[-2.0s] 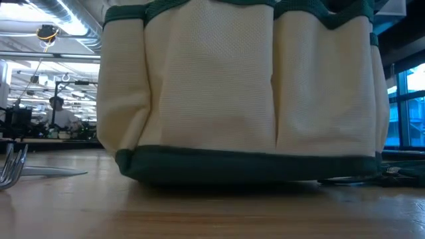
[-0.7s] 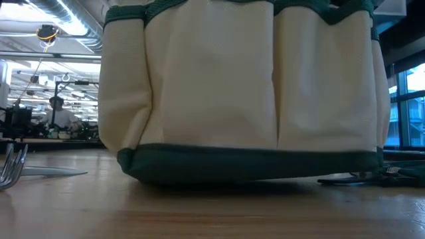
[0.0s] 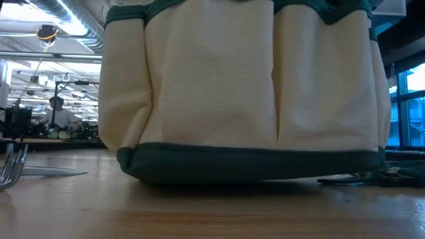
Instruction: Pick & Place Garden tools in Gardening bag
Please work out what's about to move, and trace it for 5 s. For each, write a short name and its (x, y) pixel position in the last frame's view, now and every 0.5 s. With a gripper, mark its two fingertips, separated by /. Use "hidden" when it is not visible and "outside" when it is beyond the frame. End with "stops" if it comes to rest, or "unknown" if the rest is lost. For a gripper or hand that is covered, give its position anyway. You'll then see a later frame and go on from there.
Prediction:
cream and green gardening bag: (244, 82) (246, 89) (256, 88) (266, 94) (268, 100) (273, 100) (275, 100) (273, 101) (273, 101) (272, 101) (270, 102)
right gripper: outside outside (322, 37)/(339, 37) (342, 50)/(359, 50) (342, 56)/(359, 56) (364, 56)/(381, 56) (366, 59)/(382, 59) (363, 68)/(379, 68) (365, 72)/(381, 72) (367, 71)/(383, 71) (369, 70)/(384, 70)

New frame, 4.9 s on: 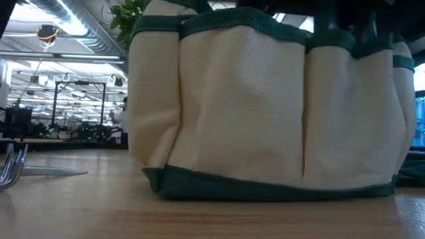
cream and green gardening bag: (270, 102) (269, 104) (270, 105) (272, 106) (273, 109) (281, 110) (305, 98) (305, 101) (301, 107) (297, 112) (306, 116)
left gripper: (222, 43)/(232, 46) (207, 47)/(217, 49) (208, 49)/(217, 52) (209, 51)/(217, 55) (204, 57)/(212, 60) (217, 57)/(225, 60) outside outside outside (229, 60)/(236, 62) (233, 62)/(241, 65)
right gripper: (369, 70)/(384, 70) (372, 73)/(385, 72) (371, 73)/(385, 72) (371, 73)/(384, 72) (367, 75)/(380, 73) (383, 75)/(396, 73) (402, 62)/(417, 60) (398, 64)/(413, 62) (391, 68)/(404, 67) (383, 72)/(396, 71) (388, 78)/(400, 76)

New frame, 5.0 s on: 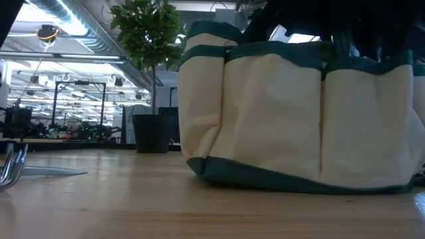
cream and green gardening bag: (306, 116) (302, 117) (306, 116) (317, 114) (320, 114) (319, 114) (318, 114) (318, 114) (318, 113) (317, 113) (313, 114)
left gripper: (234, 62)/(241, 64) (229, 64)/(236, 67) (232, 65)/(239, 67) (243, 64)/(250, 67) (241, 37)/(252, 35) (245, 22)/(260, 12) (261, 28)/(277, 11) (272, 44)/(285, 24) (260, 56)/(274, 43) (249, 63)/(264, 56) (245, 69)/(259, 62)
right gripper: (388, 78)/(400, 76) (386, 77)/(397, 75) (375, 75)/(388, 73) (377, 72)/(390, 69) (380, 56)/(393, 50) (378, 43)/(391, 36) (376, 39)/(389, 29) outside outside outside outside

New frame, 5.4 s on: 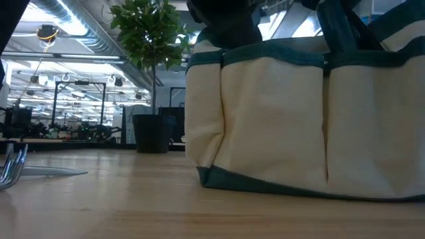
cream and green gardening bag: (311, 114) (299, 115) (288, 116) (276, 117) (268, 116) stops
left gripper: (242, 73)/(256, 66) (235, 76)/(247, 71) (227, 80)/(238, 75) (219, 83)/(229, 80) (241, 54)/(250, 42) (248, 35)/(256, 22) outside outside outside outside (147, 25)/(163, 17)
right gripper: (312, 8)/(345, 8) (305, 11)/(334, 17) (298, 14)/(322, 26) (291, 17)/(311, 35) (292, 15)/(316, 29) (292, 15)/(311, 31) outside outside outside outside (269, 5)/(283, 12)

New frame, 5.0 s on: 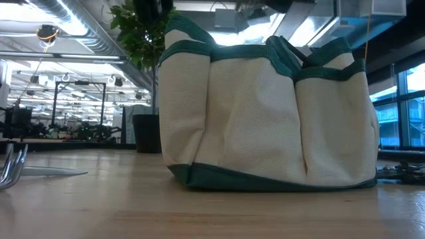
cream and green gardening bag: (268, 116) (268, 116) (269, 116) (269, 116) (269, 116) (268, 115) (265, 112) (263, 110) (273, 97) (275, 93) (272, 93)
left gripper: (147, 25)/(163, 17) (143, 31)/(163, 24) (139, 36)/(163, 32) (149, 52)/(171, 44) (177, 79)/(191, 64) (190, 100)/(204, 84) (193, 116)/(208, 102) (196, 133)/(212, 119) (208, 114)/(222, 94) (210, 92)/(223, 70) (203, 80)/(216, 60)
right gripper: (269, 5)/(283, 12) (260, 6)/(274, 14) (251, 7)/(266, 16) (246, 8)/(260, 17) outside outside outside (408, 119)/(414, 137) (360, 105)/(378, 113) outside outside

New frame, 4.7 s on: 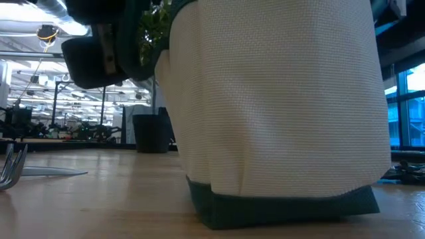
left gripper: (206, 86)/(219, 66) (201, 76)/(214, 56) (196, 66)/(209, 46) (195, 57)/(209, 39) (193, 49)/(209, 31) (194, 42)/(211, 27) (197, 41)/(214, 27) stops
right gripper: outside outside outside outside outside (404, 48)/(422, 47) (406, 49)/(423, 49) (408, 62)/(424, 62) (411, 93)/(424, 93) (419, 119)/(424, 113) (421, 123)/(424, 115)

